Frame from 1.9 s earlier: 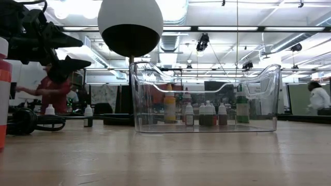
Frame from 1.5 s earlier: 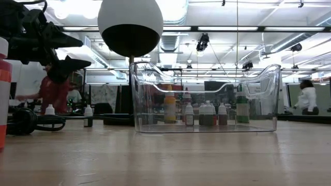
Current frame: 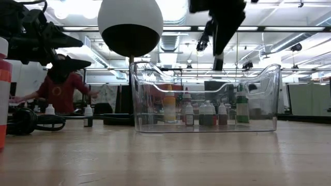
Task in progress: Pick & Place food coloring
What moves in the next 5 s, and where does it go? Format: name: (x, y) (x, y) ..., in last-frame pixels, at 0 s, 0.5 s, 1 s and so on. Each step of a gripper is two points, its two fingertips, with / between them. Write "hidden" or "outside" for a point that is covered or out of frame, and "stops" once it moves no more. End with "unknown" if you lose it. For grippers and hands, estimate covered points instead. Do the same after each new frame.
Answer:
small dark dropper bottle with white cap: (218, 60) (217, 84) (216, 104) (218, 110) (219, 113) stops
robot's right gripper: (218, 53)/(217, 55) (213, 82)/(212, 82) (215, 92)/(213, 92) (217, 101)/(216, 101) (218, 105)/(216, 105) (220, 105)/(215, 105) (212, 66)/(209, 70) (212, 36)/(211, 44) (213, 7)/(207, 21) outside outside

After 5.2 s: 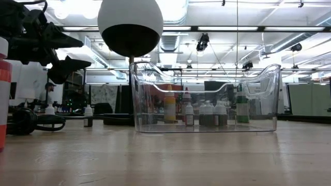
small dark dropper bottle with white cap: hidden hidden hidden hidden hidden hidden hidden hidden (245, 2) (230, 34) (216, 65)
robot's right gripper: outside outside outside outside outside outside outside outside outside (213, 37)/(211, 38) (214, 68)/(211, 68)

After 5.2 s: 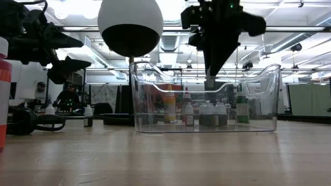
small dark dropper bottle with white cap: (210, 78) (210, 90) (211, 102) (211, 111) (210, 113) stops
robot's right gripper: (213, 75)/(210, 75) (215, 93)/(212, 92) (214, 105)/(211, 104) (214, 104)/(211, 103) (213, 99)/(206, 98) (213, 68)/(206, 68) (229, 35)/(224, 39) (249, 12)/(244, 21) (236, 26)/(238, 30) (227, 55)/(238, 55) (219, 76)/(232, 74)

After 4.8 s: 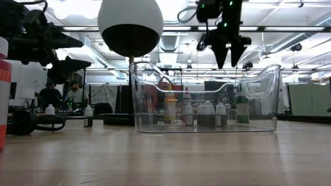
green food coloring bottle: (242, 104) (242, 104) (242, 104) (243, 104) (243, 103) (244, 86) (246, 51) (247, 15) (246, 14) (236, 28) (231, 48)
robot's right gripper: (220, 68)/(232, 67) (226, 87)/(241, 84) (229, 104)/(246, 101) (235, 107)/(247, 104) (240, 105)/(246, 104) (238, 90)/(244, 89) (245, 50)/(249, 51) (245, 14)/(246, 19) (247, 5)/(244, 12) (238, 24)/(233, 30) (233, 49)/(229, 53)

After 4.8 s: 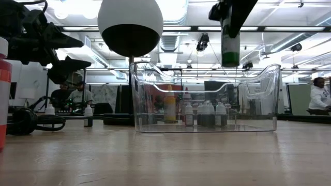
green food coloring bottle: (231, 39) (232, 61) (232, 79) (233, 89) (239, 92) (243, 95) stops
robot's right gripper: (232, 37)/(227, 41) (234, 61)/(230, 64) (233, 79)/(229, 81) (234, 90)/(229, 90) (241, 92)/(234, 92) (248, 90)/(239, 92) (241, 53)/(232, 62) (224, 30)/(222, 41) (214, 29)/(217, 41) (199, 36)/(209, 43) (186, 56)/(199, 61)

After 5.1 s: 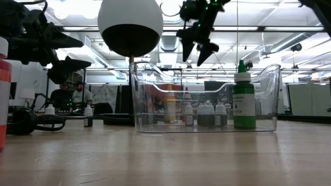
red food coloring bottle: (187, 106) (187, 106) (187, 106) (188, 104) (191, 100) (194, 96) (209, 71) (225, 46) (231, 24) (224, 10) (218, 1)
robot's right gripper: (184, 61)/(197, 65) (181, 78)/(195, 81) (179, 92)/(193, 95) (179, 98)/(192, 100) (182, 98)/(187, 100) (191, 90)/(194, 90) (205, 66)/(208, 66) (223, 39)/(226, 40) (238, 12)/(239, 16) outside outside

